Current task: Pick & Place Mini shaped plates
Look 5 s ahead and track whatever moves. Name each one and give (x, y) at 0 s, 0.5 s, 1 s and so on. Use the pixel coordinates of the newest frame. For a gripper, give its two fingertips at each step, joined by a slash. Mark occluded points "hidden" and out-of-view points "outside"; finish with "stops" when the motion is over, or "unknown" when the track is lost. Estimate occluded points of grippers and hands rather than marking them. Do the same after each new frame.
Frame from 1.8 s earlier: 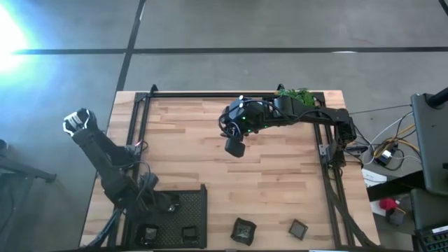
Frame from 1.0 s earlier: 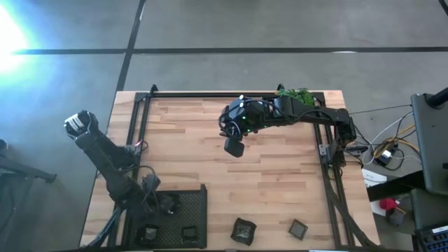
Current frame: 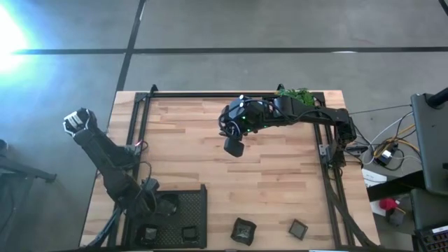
robot's left gripper: (155, 208)/(158, 209) (168, 200)/(170, 201) (175, 181)/(176, 183) (172, 167)/(172, 170) (169, 162)/(169, 164) (167, 150)/(168, 153) (164, 139)/(165, 141) (164, 136)/(165, 138) stops
robot's right gripper: (220, 134)/(221, 130) (221, 134)/(221, 130) (232, 132)/(233, 129) (246, 129)/(248, 126) (249, 127)/(251, 125) (251, 119)/(253, 118) (258, 115)/(260, 114) (257, 118)/(259, 116) stops

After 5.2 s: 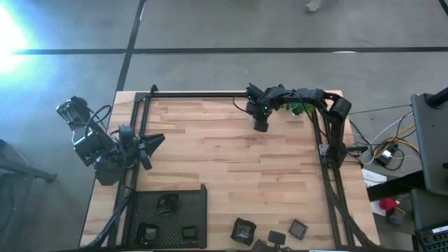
black square mini plate: (259, 115) (258, 115) (254, 113) hidden (212, 131) (209, 136) (210, 138) (210, 139) (209, 140) (209, 142) (201, 143)
robot's left gripper: (164, 135)/(165, 137) (164, 135)/(165, 137) (164, 136)/(165, 138) (168, 139)/(169, 142) (181, 135)/(182, 138) (199, 137)/(200, 142) (208, 140)/(209, 145) (210, 142)/(210, 145) (210, 144)/(210, 144) (210, 146)/(210, 146) (205, 146)/(205, 146)
robot's right gripper: (257, 119)/(258, 117) (257, 118)/(257, 118) (245, 115)/(245, 115) (223, 123)/(223, 123) (217, 137)/(217, 137) (215, 142)/(215, 142) (216, 143)/(216, 143) (217, 143)/(217, 143) (216, 143)/(216, 143) (216, 145)/(215, 143) (218, 145)/(216, 140)

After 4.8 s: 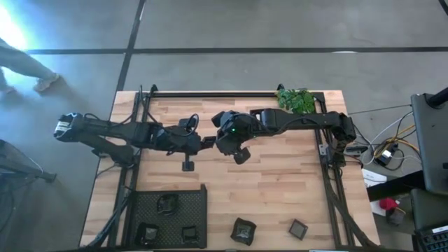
black square mini plate: (209, 142) (190, 144) (177, 173) (177, 200) (188, 228) (189, 235) stops
robot's left gripper: (209, 147)/(209, 147) (191, 148)/(191, 148) (178, 175)/(178, 175) (179, 201)/(179, 201) (185, 231)/(185, 231) (188, 240)/(188, 240) (190, 240)/(190, 240) (189, 237)/(189, 237) (189, 237)/(189, 237) (189, 238)/(189, 243) (182, 229)/(183, 233)
robot's right gripper: (217, 146)/(215, 142) (221, 140)/(220, 135) (228, 133)/(228, 128) (230, 134)/(229, 130) (230, 134)/(229, 130) (230, 134)/(229, 130) (230, 134)/(229, 130) (230, 134)/(229, 130) (230, 133)/(229, 130) (230, 133)/(229, 130) (245, 140)/(245, 137)

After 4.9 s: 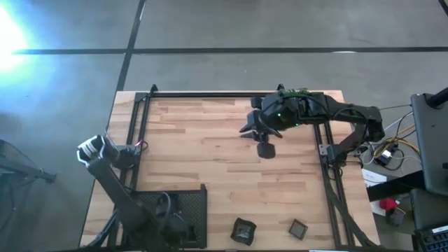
black wavy-edged square plate: (243, 231) (243, 231) (243, 231) (243, 231) (243, 231) (243, 231) (243, 231) (247, 232) (244, 207) (230, 172) (218, 152)
robot's left gripper: (183, 234)/(184, 238) (185, 198)/(186, 203) (183, 179)/(184, 184) (182, 177)/(184, 182) (182, 177)/(184, 181) (181, 177)/(183, 181) (181, 176)/(182, 181) (181, 175)/(182, 180) (181, 175)/(182, 180) (188, 166)/(190, 171) (202, 143)/(205, 147)
robot's right gripper: (240, 136)/(239, 133) (260, 170)/(260, 167) (262, 196)/(261, 193) (256, 212)/(255, 209) (252, 224)/(251, 222) (250, 225)/(249, 223) (250, 225)/(249, 223) (249, 227)/(249, 227) (250, 202)/(250, 202) (235, 157)/(235, 157) (227, 141)/(227, 141)

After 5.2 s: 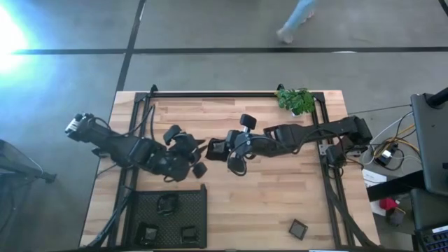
black wavy-edged square plate: (217, 150) (216, 148) (216, 148) (198, 165) (179, 183) (159, 211) (149, 233) (148, 237) stops
robot's left gripper: (204, 141)/(207, 144) (207, 136)/(210, 139) (209, 137)/(209, 137) (204, 140)/(204, 140) (177, 165)/(177, 165) (158, 196)/(158, 196) (149, 223)/(149, 223) (146, 224)/(146, 224) (148, 225)/(148, 225) stops
robot's right gripper: (225, 140)/(225, 140) (224, 139)/(224, 139) (224, 139)/(224, 139) (223, 147)/(224, 140) (226, 150)/(228, 140) stops

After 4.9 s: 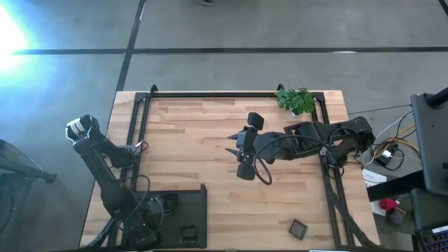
robot's left gripper: (152, 225)/(152, 225) (149, 226)/(149, 226) (151, 226)/(150, 226) (151, 225)/(150, 228) (150, 226)/(150, 229) (171, 190)/(171, 193) (172, 175)/(172, 178) (172, 173)/(172, 176) stops
robot's right gripper: (226, 148)/(228, 138) (226, 148)/(228, 139) (226, 148)/(229, 138) (226, 148)/(229, 138) (236, 148)/(239, 138) (265, 171)/(268, 163) (282, 193)/(287, 187) (289, 207)/(296, 204) (288, 225)/(295, 224) (286, 228)/(293, 227) (288, 231)/(292, 230)

